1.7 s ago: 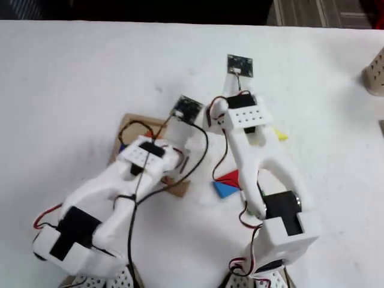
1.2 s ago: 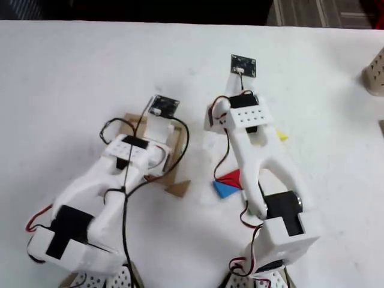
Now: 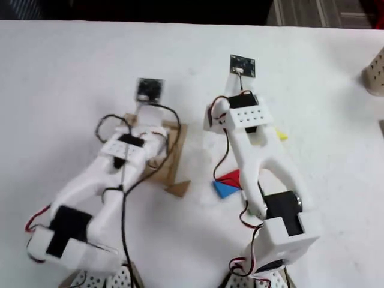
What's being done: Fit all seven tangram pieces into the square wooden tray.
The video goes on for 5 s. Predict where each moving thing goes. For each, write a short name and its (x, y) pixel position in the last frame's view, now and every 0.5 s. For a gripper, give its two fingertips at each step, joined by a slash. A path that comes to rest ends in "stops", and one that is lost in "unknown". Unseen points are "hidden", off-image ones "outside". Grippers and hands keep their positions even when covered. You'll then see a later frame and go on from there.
square wooden tray: (148, 148) (148, 148) (147, 148) (144, 147) (139, 144) stops
orange parallelogram: hidden hidden hidden hidden (129, 134) (129, 134) (129, 135) (131, 136) (136, 137) (139, 135) hidden
left gripper: (143, 145)/(155, 146) (143, 144)/(154, 146) (143, 143)/(154, 146) (135, 141)/(146, 143) (123, 137)/(134, 137) (118, 136)/(129, 135) (117, 137)/(128, 135) (118, 138)/(129, 136) (121, 139)/(133, 139) (132, 140)/(144, 141) (138, 139)/(150, 140)

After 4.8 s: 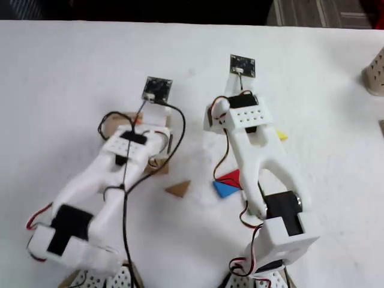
square wooden tray: (137, 143) (137, 143) (136, 143) (134, 143) (135, 143) (140, 143) (153, 144) (166, 145) (177, 145) stops
orange parallelogram: (139, 133) hidden hidden (115, 137) (115, 137) (120, 137) (134, 137) (148, 137) (159, 137) stops
purple triangle: hidden hidden (116, 159) (113, 159) (115, 159) (121, 159) (134, 159) (147, 159) (158, 160) stops
left gripper: (146, 140)/(158, 143) (131, 139)/(142, 139) (122, 139)/(133, 139) (109, 135)/(121, 134) (92, 132)/(102, 130) (84, 128)/(95, 124) stops
right gripper: (226, 125)/(235, 125) (226, 125)/(235, 125) (226, 125)/(235, 125) (211, 129)/(221, 130) (176, 142)/(186, 142) (171, 141)/(180, 141) (193, 143)/(202, 143) (215, 145)/(225, 145) (235, 149)/(244, 149) (244, 164)/(255, 163) (252, 177)/(263, 175)

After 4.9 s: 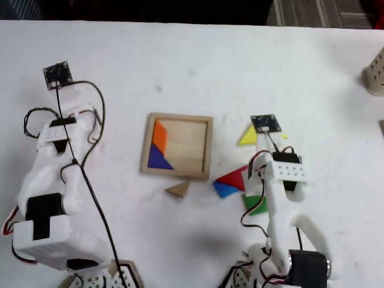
right gripper: (252, 176)/(263, 175) (251, 182)/(264, 178) (250, 188)/(264, 182) (250, 194)/(264, 185) (239, 195)/(252, 185) (228, 195)/(240, 184) (219, 195)/(230, 183) (218, 193)/(227, 181) (212, 186)/(218, 174) (204, 177)/(204, 164) (195, 165)/(191, 152)

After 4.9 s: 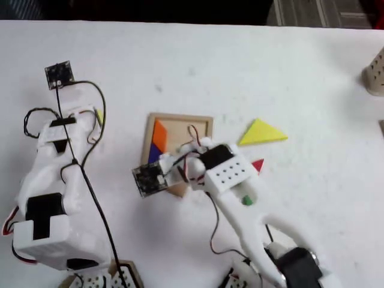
left gripper: (86, 127)/(99, 122) (86, 127)/(99, 122) (86, 127)/(99, 122) (86, 127)/(99, 122) (124, 130)/(137, 130) (163, 133)/(175, 138) (178, 154)/(187, 162) (179, 146)/(187, 154) (181, 140)/(190, 146) (180, 137)/(190, 143) (178, 138)/(188, 144)
right gripper: (198, 169)/(194, 156) (184, 151)/(178, 138) (186, 144)/(183, 131) (179, 150)/(190, 138) (233, 169)/(245, 164) (287, 189)/(300, 190) stops

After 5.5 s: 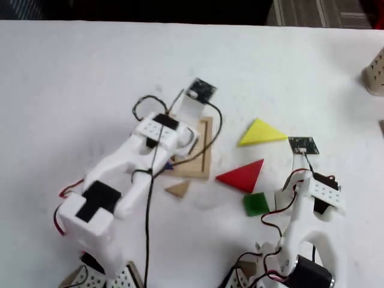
green square: (256, 204) (256, 204) (256, 204) (256, 204) (256, 204) (256, 204) (252, 205) (244, 206) (243, 206) hidden (243, 206)
left gripper: (176, 139)/(186, 145) (173, 142)/(183, 148) (170, 145)/(180, 151) (163, 145)/(173, 151) (139, 140)/(150, 144) (116, 135)/(128, 137) (99, 130)/(111, 129) (85, 124)/(98, 122) (80, 122)/(93, 119) stops
right gripper: (284, 191)/(298, 191) (284, 191)/(298, 191) (284, 191)/(298, 191) (283, 191)/(297, 191) (278, 190)/(292, 189) (273, 190)/(287, 188) (244, 193)/(253, 185) (198, 199)/(200, 182) (186, 197)/(182, 180) (183, 194)/(179, 179) (183, 197)/(179, 183)

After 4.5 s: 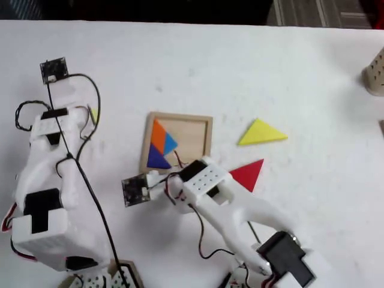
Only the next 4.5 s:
right gripper: (183, 194)/(179, 179) (183, 197)/(179, 183) (183, 196)/(179, 182) (182, 196)/(178, 182) (180, 196)/(178, 182) (179, 196)/(178, 182) (174, 187)/(173, 173) (179, 166)/(179, 153) (182, 146)/(190, 137) (186, 132)/(198, 131)

